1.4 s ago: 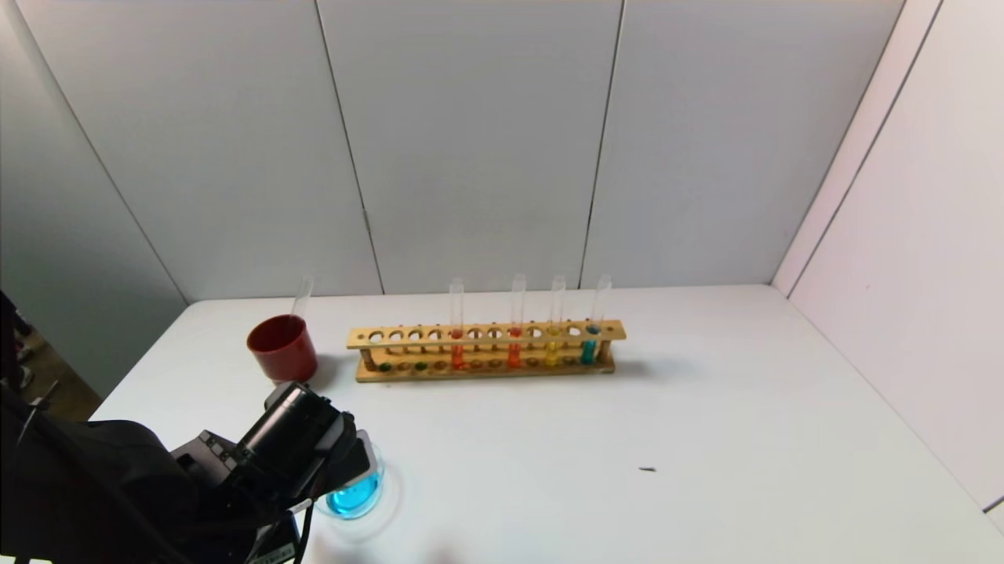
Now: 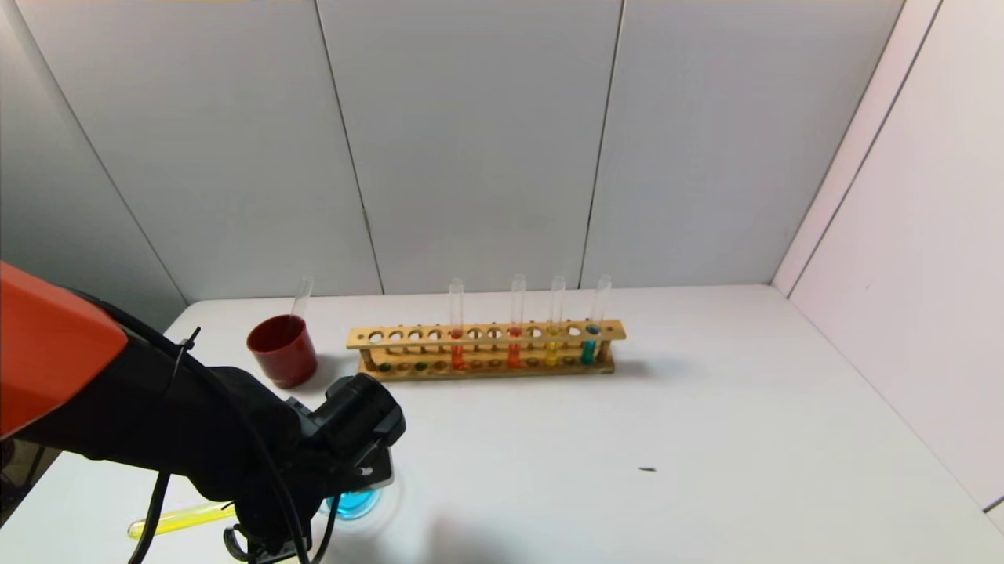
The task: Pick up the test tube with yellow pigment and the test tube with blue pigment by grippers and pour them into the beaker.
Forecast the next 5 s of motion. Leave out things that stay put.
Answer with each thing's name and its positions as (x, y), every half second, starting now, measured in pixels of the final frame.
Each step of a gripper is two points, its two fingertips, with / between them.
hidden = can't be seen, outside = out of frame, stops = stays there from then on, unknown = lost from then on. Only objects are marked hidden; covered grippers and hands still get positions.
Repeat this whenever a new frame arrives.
test tube with yellow pigment: (232, 509) (227, 501) (222, 493) (229, 483) (236, 476) (238, 476) (237, 488) (244, 472) (251, 386) (262, 310) (268, 305)
robot's left gripper: (279, 487)/(280, 502) (269, 486)/(269, 502) (264, 481)/(262, 498) (275, 470)/(273, 486) (279, 470)/(276, 486) (283, 470)/(281, 486) (289, 470)/(292, 486) (296, 428)/(304, 440) (279, 341)/(292, 348) (275, 272)/(288, 276) (278, 251)/(290, 255)

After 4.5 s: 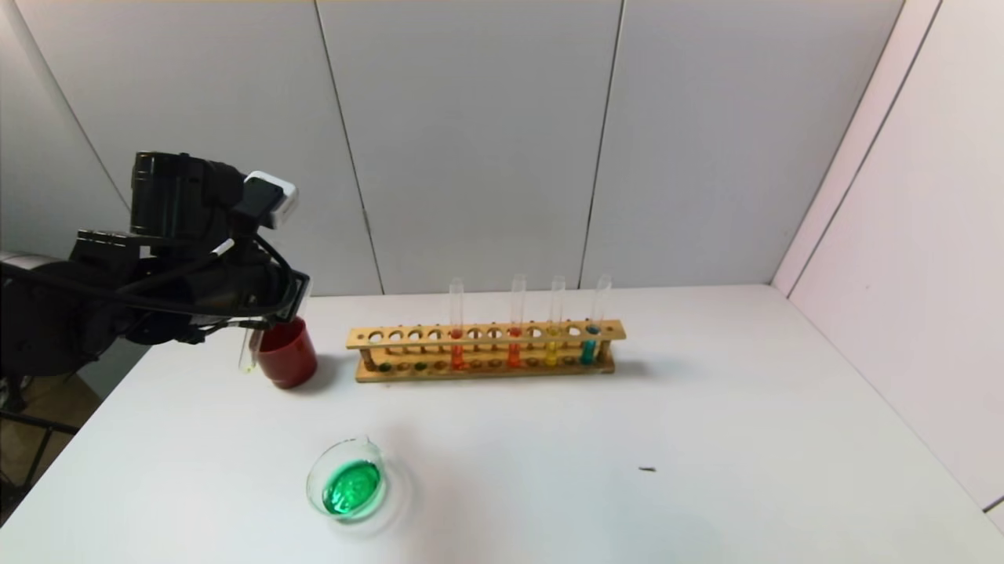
test tube with yellow pigment: (262, 310) (268, 306) (274, 301) (280, 302) (286, 315) (292, 327) stops
robot's left gripper: (275, 274)/(287, 278) (277, 253)/(290, 256) (285, 254)/(296, 256) (287, 274)/(298, 277) (283, 287)/(301, 291) (248, 265)/(312, 280) (161, 224)/(254, 243) outside/(66, 311) outside outside outside

